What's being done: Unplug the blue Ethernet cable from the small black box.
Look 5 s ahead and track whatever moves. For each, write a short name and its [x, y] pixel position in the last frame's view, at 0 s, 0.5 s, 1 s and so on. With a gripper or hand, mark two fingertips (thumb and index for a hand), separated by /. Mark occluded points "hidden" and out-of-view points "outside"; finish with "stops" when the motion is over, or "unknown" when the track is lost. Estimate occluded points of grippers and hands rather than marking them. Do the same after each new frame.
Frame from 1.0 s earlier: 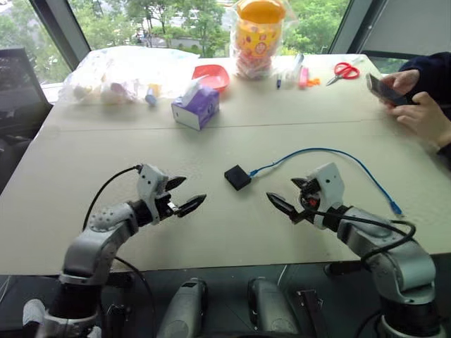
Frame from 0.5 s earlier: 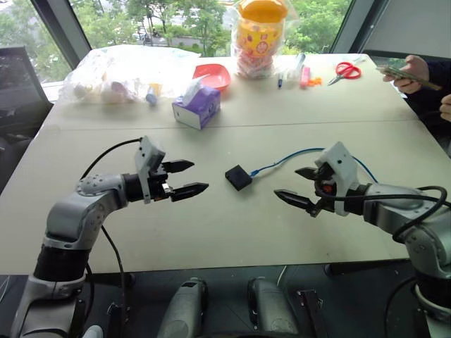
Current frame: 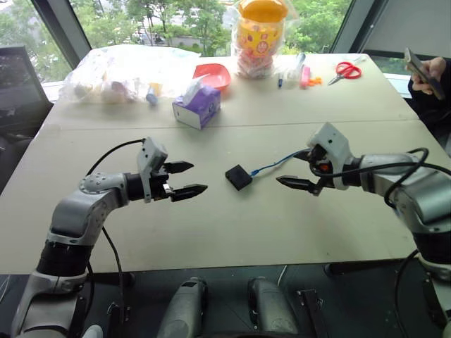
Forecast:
small black box: [237, 177] [237, 177] [232, 165] [222, 144] [216, 145] [216, 148] [216, 156] [214, 160] stops
blue Ethernet cable: [334, 151] [334, 151] [330, 153] [324, 158] [320, 161] [319, 163] [318, 168] stops
smartphone: [424, 73] [417, 74] [412, 75] [407, 75] [407, 77] [409, 78] [410, 78] [411, 81] stops
left gripper: [194, 165]/[208, 187] [189, 163]/[204, 184] [193, 156]/[208, 175] [205, 149]/[219, 163] [213, 146]/[223, 158] [219, 146]/[223, 155] [218, 153]/[221, 164] [216, 156]/[220, 168] stops
right gripper: [292, 156]/[276, 179] [263, 160]/[258, 186] [248, 156]/[247, 174] [238, 146]/[238, 152] [233, 149]/[233, 153] [233, 151]/[233, 156] [234, 157]/[230, 178] [229, 165]/[228, 169] [228, 166]/[227, 172] [233, 160]/[229, 175] [231, 162]/[227, 176]
hand on the left: [422, 64]/[407, 67] [412, 66]/[399, 69] [409, 65]/[394, 70] [404, 65]/[389, 72] [403, 68]/[389, 74] [405, 73]/[391, 75] [400, 70]/[392, 75] [405, 70]/[393, 77] stops

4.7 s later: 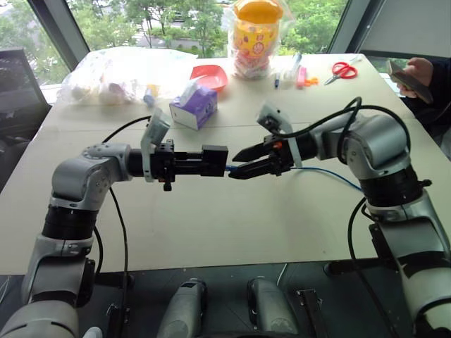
small black box: [214, 161] [215, 162] [215, 163] [214, 165] [215, 168] [216, 169] [218, 171] [220, 173] [219, 174] [211, 178] [212, 172]
left gripper: [217, 157]/[221, 168] [217, 158]/[221, 169] [218, 159]/[221, 171] [217, 161]/[221, 173] [218, 164]/[221, 177] [218, 165]/[221, 178] [220, 167]/[224, 181] [223, 170]/[226, 184] [222, 170]/[225, 184] [214, 174]/[217, 187] [214, 168]/[218, 180]
right gripper: [232, 160]/[228, 175] [231, 163]/[227, 177] [230, 167]/[226, 178] [230, 171]/[226, 179] [232, 173]/[228, 182] [236, 174]/[233, 187] [234, 172]/[231, 188] [232, 175]/[228, 187] [231, 180]/[228, 187] [239, 181]/[237, 187] [254, 168]/[251, 173]

